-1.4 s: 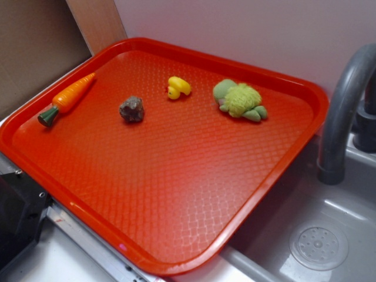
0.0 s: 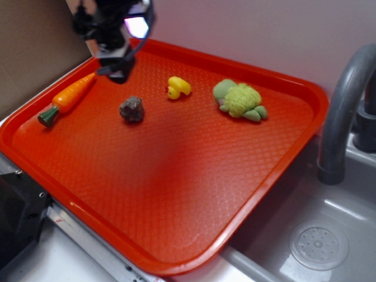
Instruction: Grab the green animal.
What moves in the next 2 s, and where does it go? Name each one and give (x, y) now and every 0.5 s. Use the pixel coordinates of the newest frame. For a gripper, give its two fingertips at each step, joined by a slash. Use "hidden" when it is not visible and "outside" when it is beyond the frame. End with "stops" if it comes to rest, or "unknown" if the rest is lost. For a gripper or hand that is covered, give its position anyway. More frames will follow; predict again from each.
green plush turtle: (239, 100) (239, 100) (239, 100) (249, 100) (255, 100)
robot's right gripper: (165, 36)/(146, 72) (236, 63)/(211, 95) (248, 82)/(223, 111) (260, 105)/(235, 131) (267, 116)/(247, 140)

